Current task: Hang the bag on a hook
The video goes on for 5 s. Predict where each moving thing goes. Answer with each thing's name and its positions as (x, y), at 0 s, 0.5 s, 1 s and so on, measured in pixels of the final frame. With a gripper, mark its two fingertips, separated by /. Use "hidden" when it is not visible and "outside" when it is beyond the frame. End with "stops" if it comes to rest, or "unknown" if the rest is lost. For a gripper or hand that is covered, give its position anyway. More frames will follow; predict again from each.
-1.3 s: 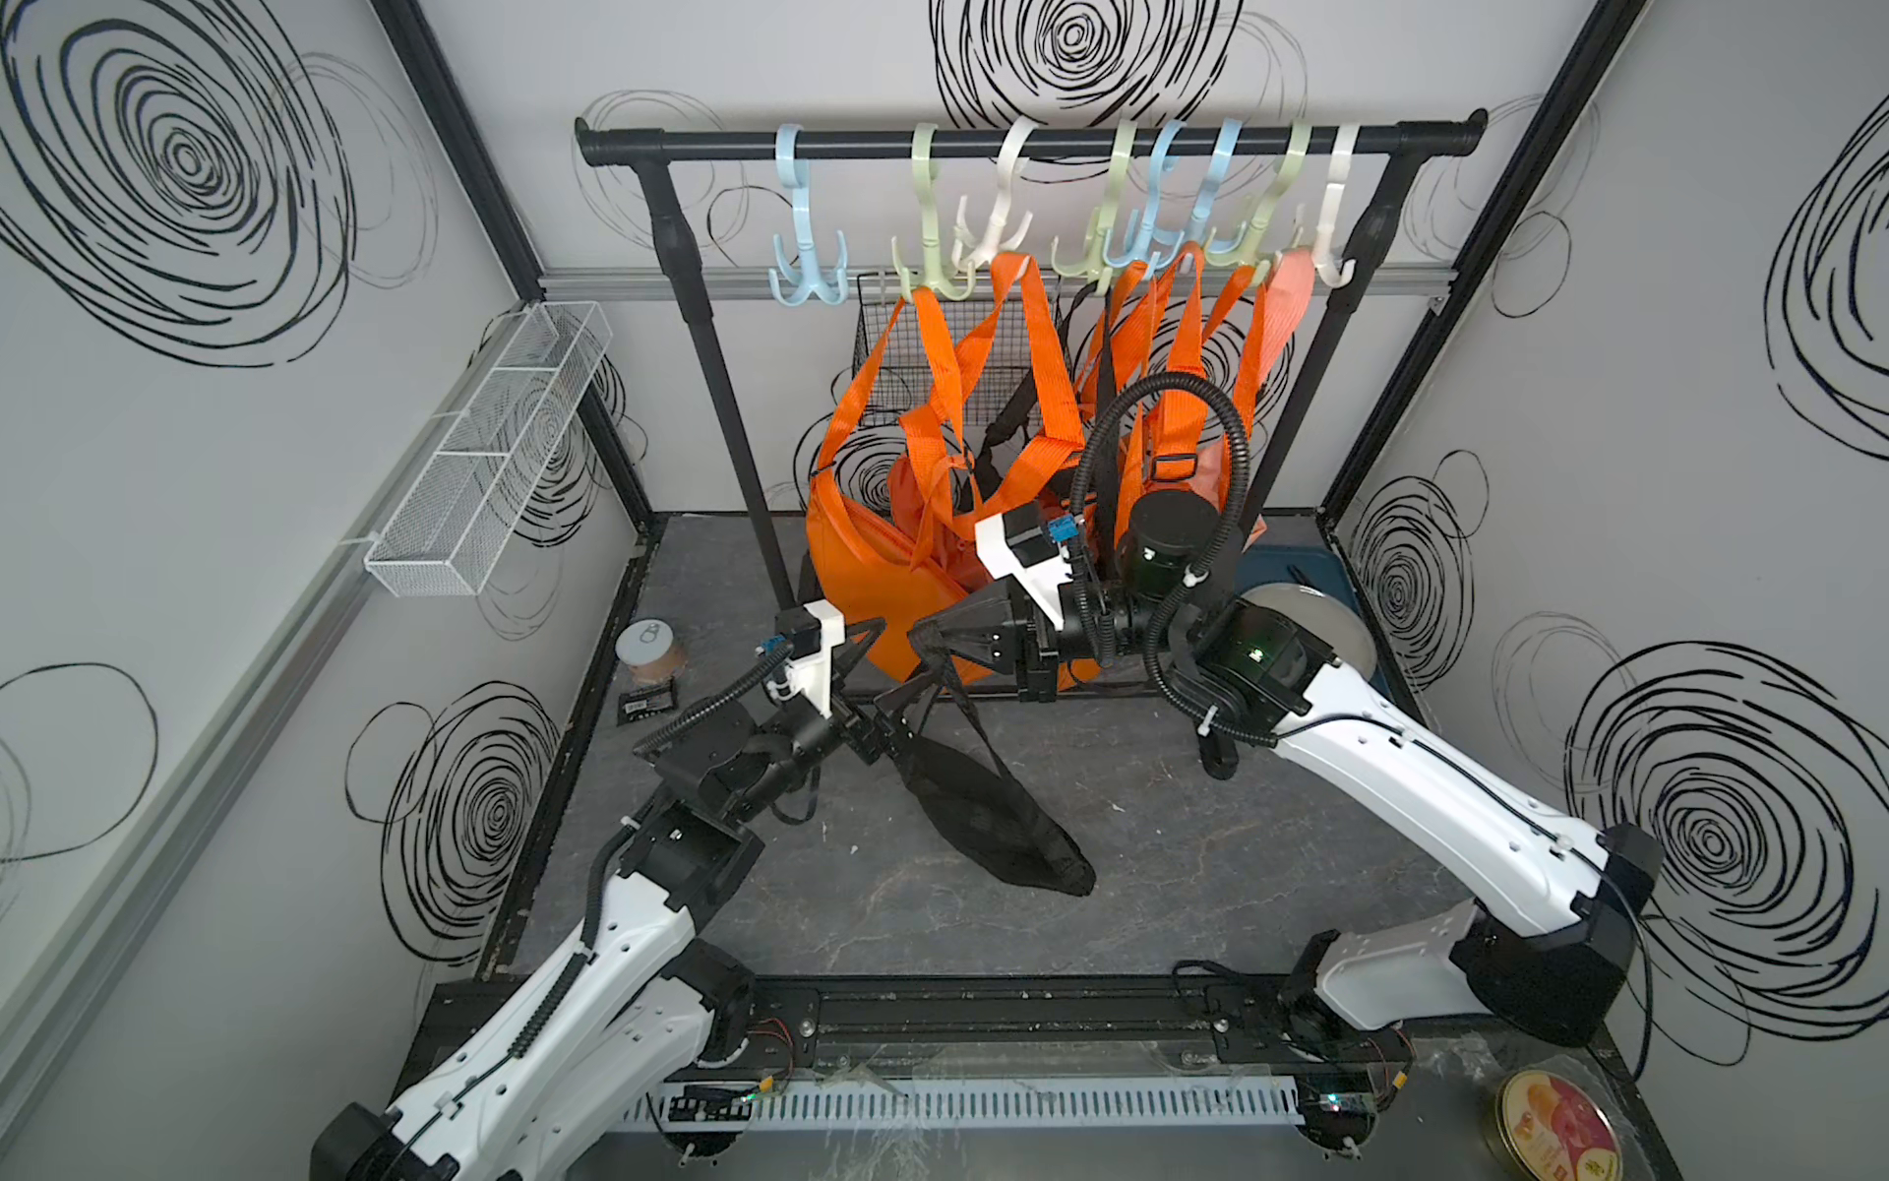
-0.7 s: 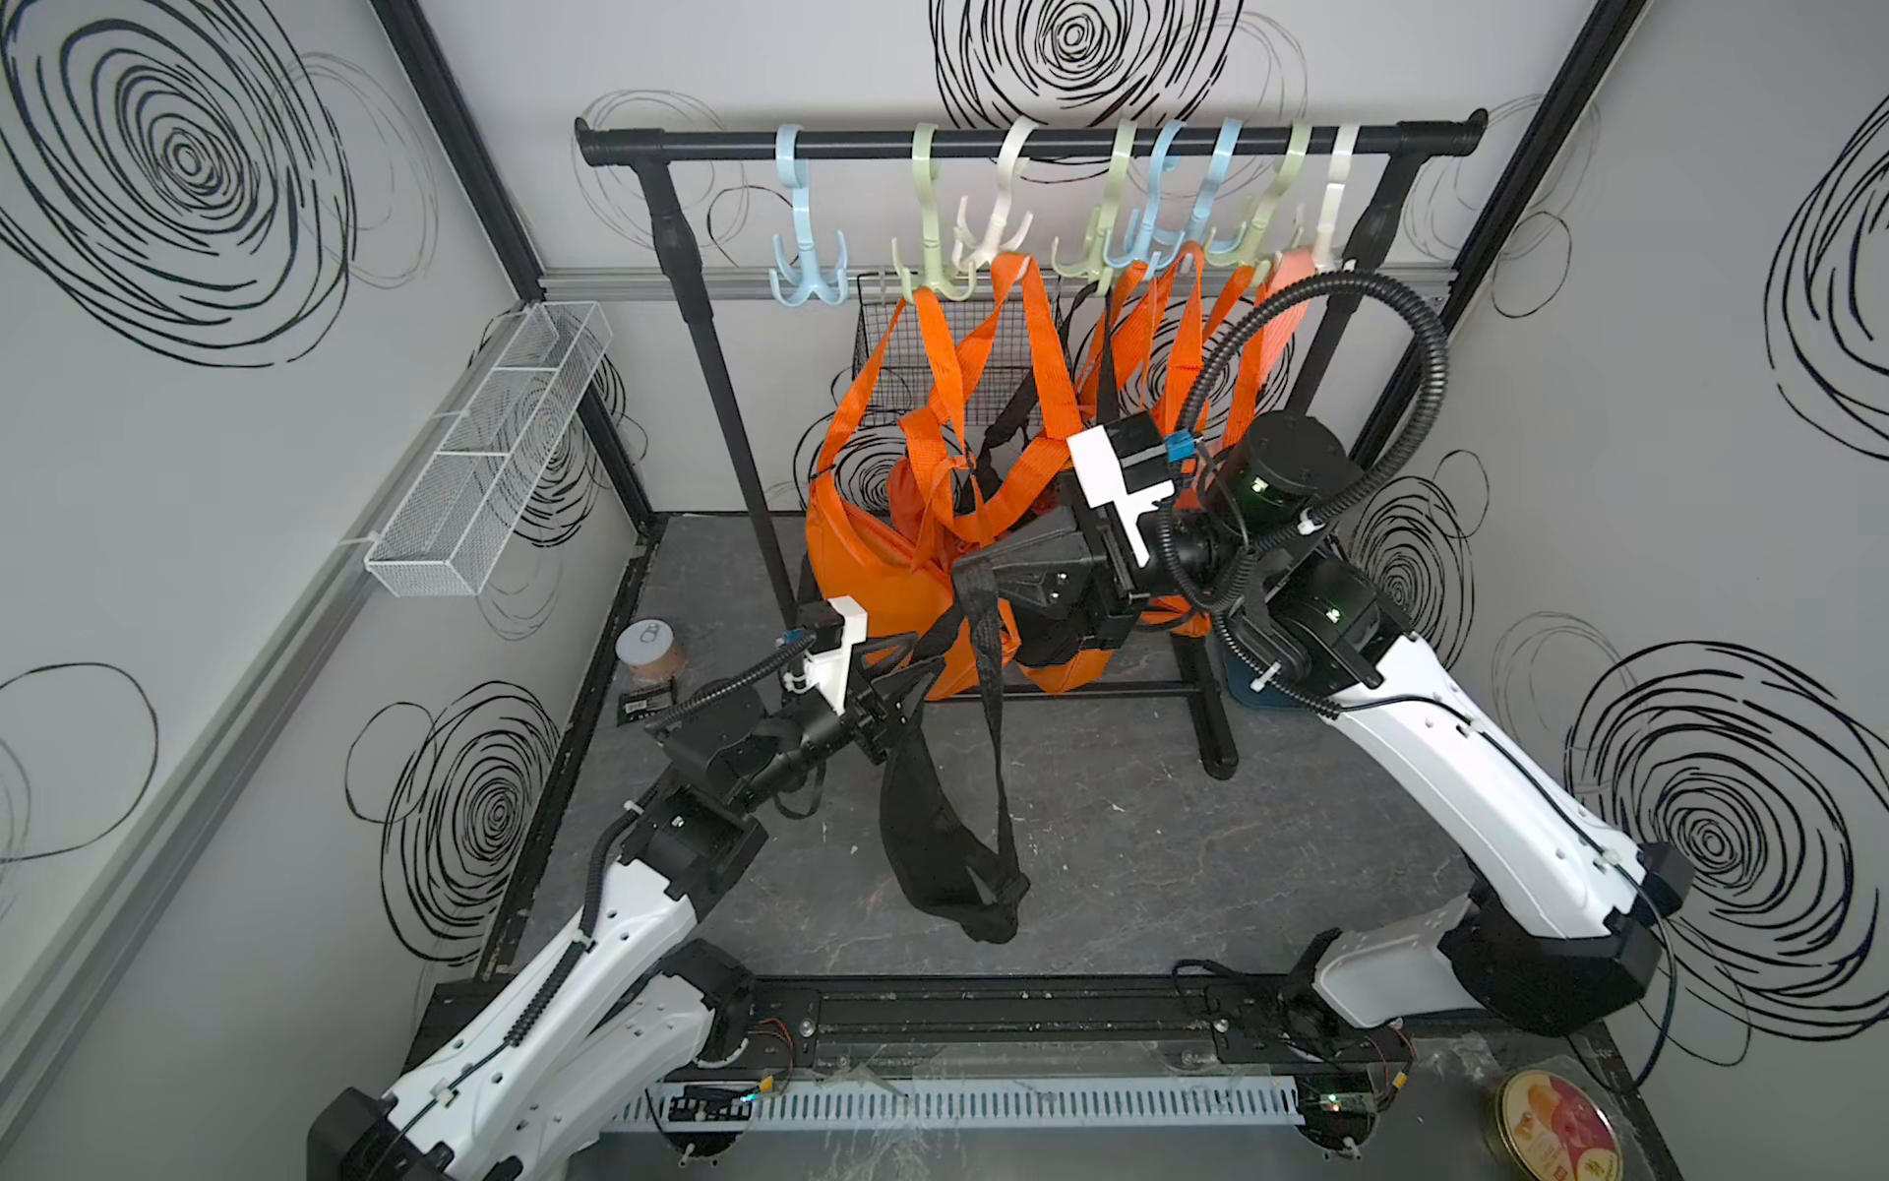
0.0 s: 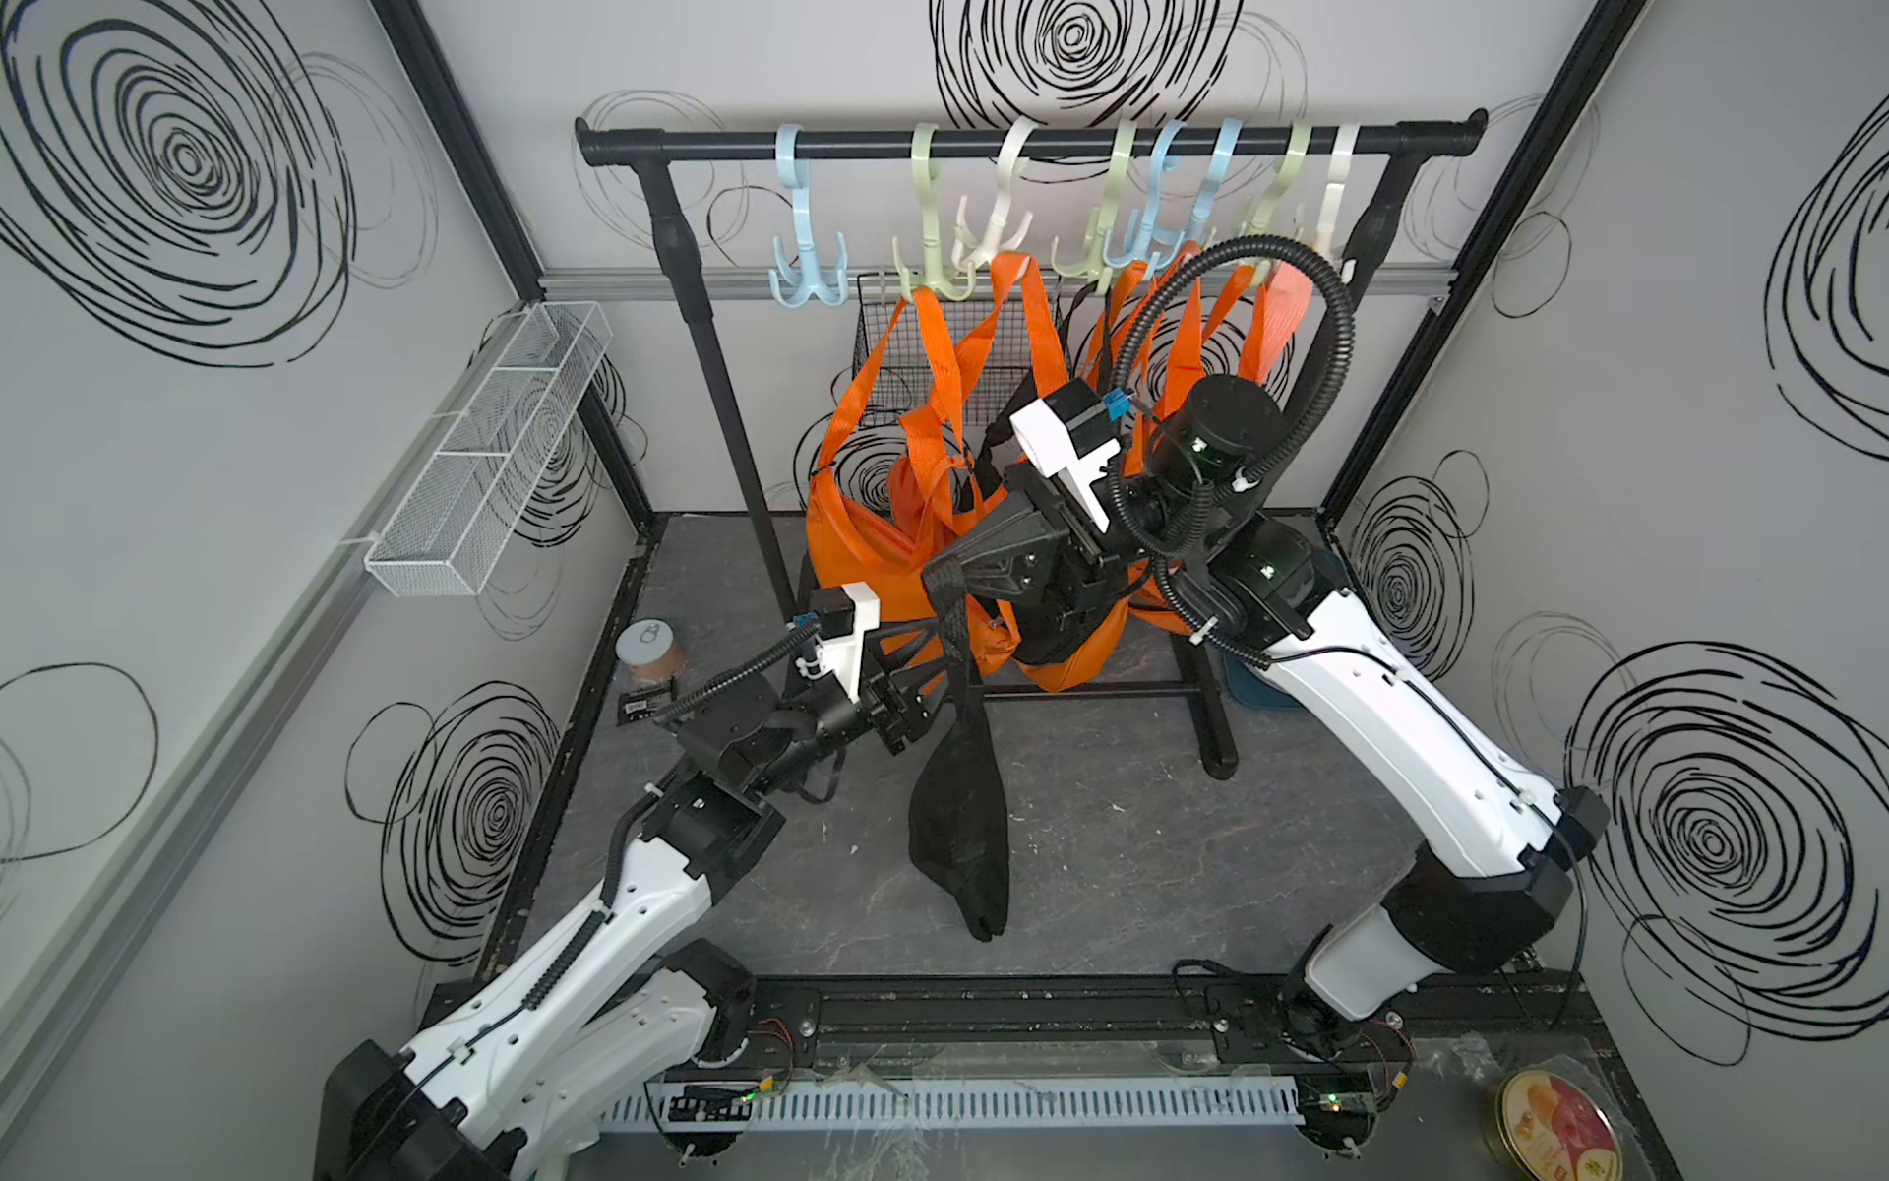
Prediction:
black sling bag: (959, 809) (950, 836) (948, 774) (857, 615) (791, 556) (778, 516) (793, 524) (814, 550) (829, 583) stops
robot's left gripper: (941, 623)/(971, 656) (957, 631)/(981, 659) (882, 570)/(884, 571) (682, 392)/(684, 392) (660, 251)/(663, 250) (698, 185)/(700, 184) (718, 210)/(720, 209) (755, 302)/(757, 302) (781, 355)/(806, 351) (738, 387)/(831, 379) (711, 631)/(797, 614)
robot's right gripper: (929, 576)/(928, 574) (940, 578)/(939, 576) (955, 488)/(955, 486) (882, 358)/(883, 357) (871, 304)/(871, 303) (898, 258)/(899, 257) (914, 252)/(915, 251) (899, 268)/(900, 267) (857, 358)/(870, 342) (888, 380)/(947, 306) (1144, 492)/(1239, 481)

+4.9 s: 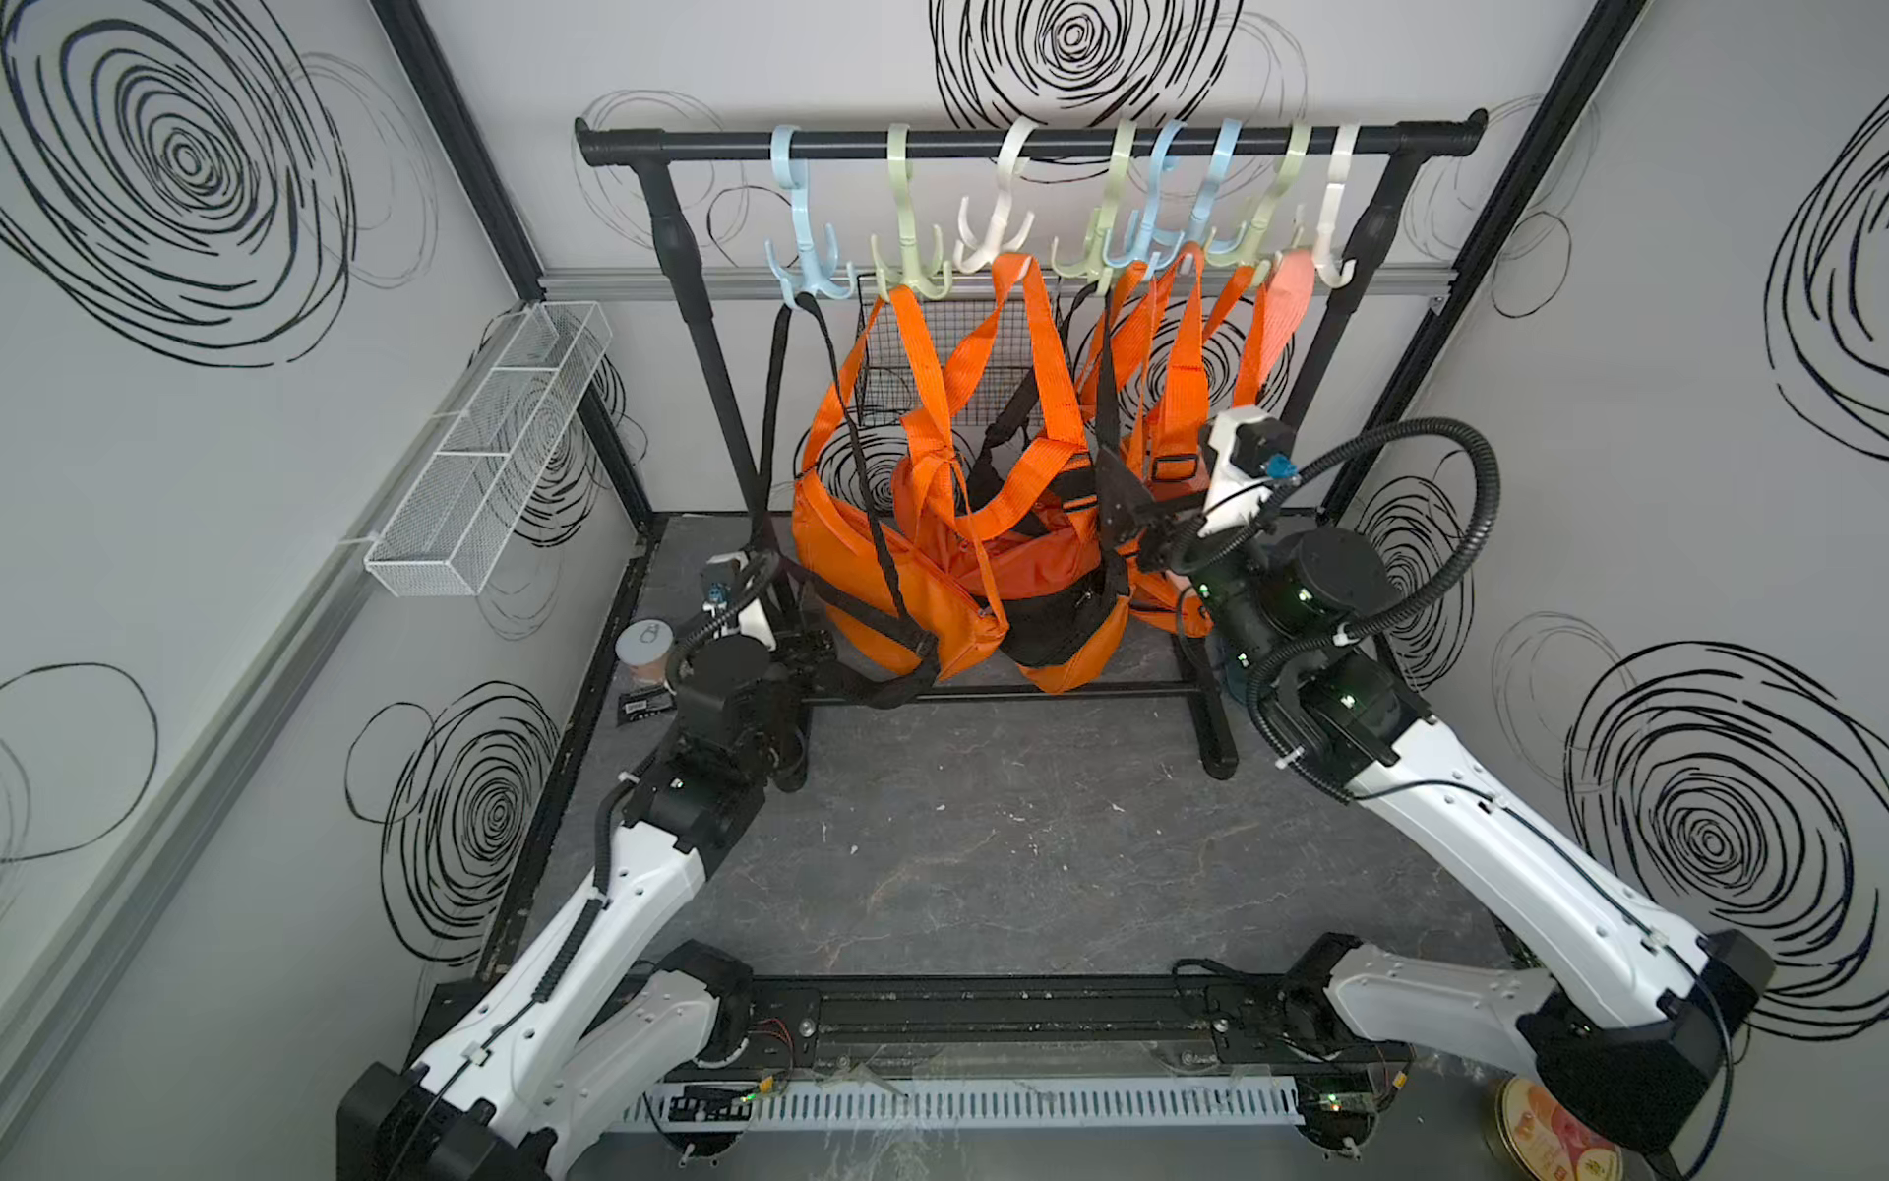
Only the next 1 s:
robot's left gripper: (720, 601)/(808, 586) (692, 694)/(772, 671) (683, 703)/(757, 680)
robot's right gripper: (1101, 455)/(1196, 432) (1278, 643)/(1358, 672) (1251, 675)/(1325, 696)

